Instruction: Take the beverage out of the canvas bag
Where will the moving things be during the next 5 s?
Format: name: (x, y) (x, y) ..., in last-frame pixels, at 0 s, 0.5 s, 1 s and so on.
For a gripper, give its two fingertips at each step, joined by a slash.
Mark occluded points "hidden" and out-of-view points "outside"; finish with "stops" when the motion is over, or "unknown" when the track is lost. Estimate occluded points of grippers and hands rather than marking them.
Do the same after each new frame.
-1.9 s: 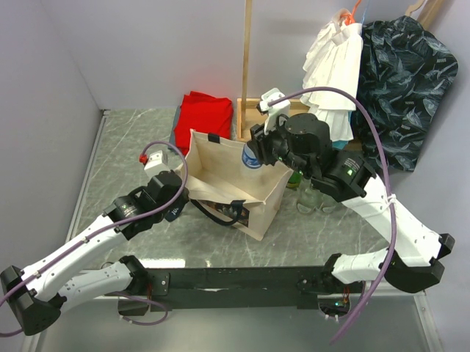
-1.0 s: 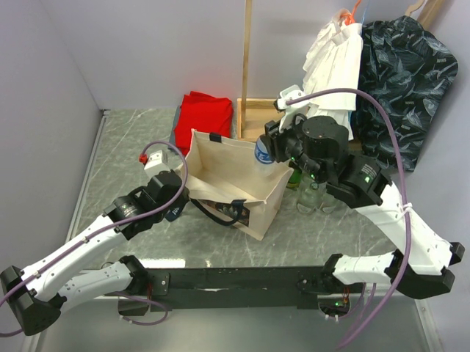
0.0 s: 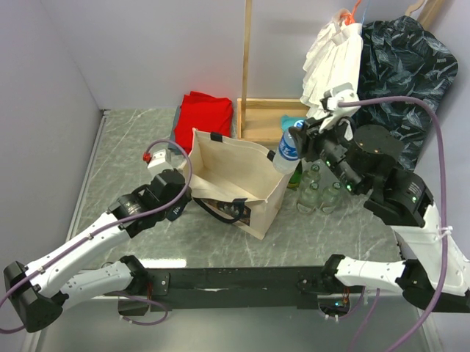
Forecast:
blue-labelled plastic bottle: (289, 149) (296, 160) (303, 171) (305, 185) (302, 197) (300, 203) (298, 206) (294, 205) stops
robot's right gripper: (292, 126)/(304, 121) (314, 135)/(326, 131) (308, 149)/(319, 145) (310, 163)/(321, 160) (305, 178)/(315, 177) (302, 185)/(312, 185) (302, 187)/(311, 188) (296, 186)/(305, 186) (293, 185)/(302, 185) (294, 187)/(304, 187) (290, 191)/(303, 190)

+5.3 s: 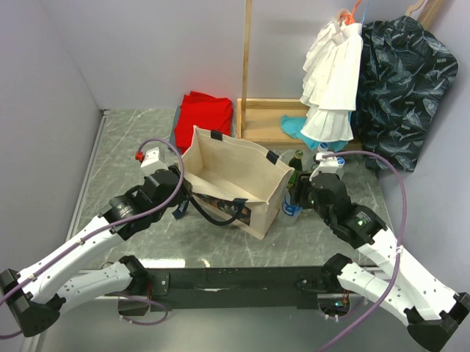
robot's left gripper: (177, 189)/(190, 184) (176, 190)/(191, 184) (171, 190)/(192, 182) (164, 191)/(189, 181) (158, 185)/(183, 174) (159, 180)/(184, 170) (157, 176)/(182, 166) (152, 165)/(178, 155) (135, 166)/(163, 154) (126, 165)/(155, 152) (132, 163)/(160, 151)
robot's right gripper: (290, 189)/(305, 188) (291, 184)/(312, 184) (299, 173)/(326, 175) (301, 166)/(329, 168) (299, 160)/(328, 162) (298, 152)/(328, 153) (297, 142)/(328, 143) (290, 135)/(321, 134) (308, 144)/(338, 148) (325, 146)/(353, 156) (338, 142)/(365, 154)

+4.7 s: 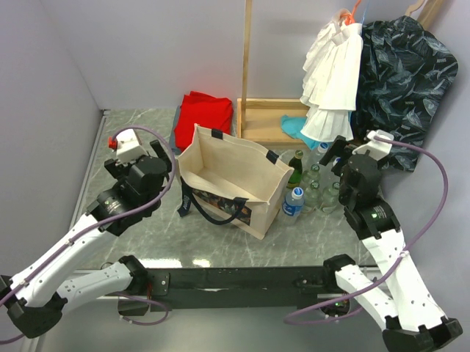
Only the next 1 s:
robot's right gripper: (332, 146)/(359, 157) (348, 141)/(375, 155) (348, 143)/(373, 157)

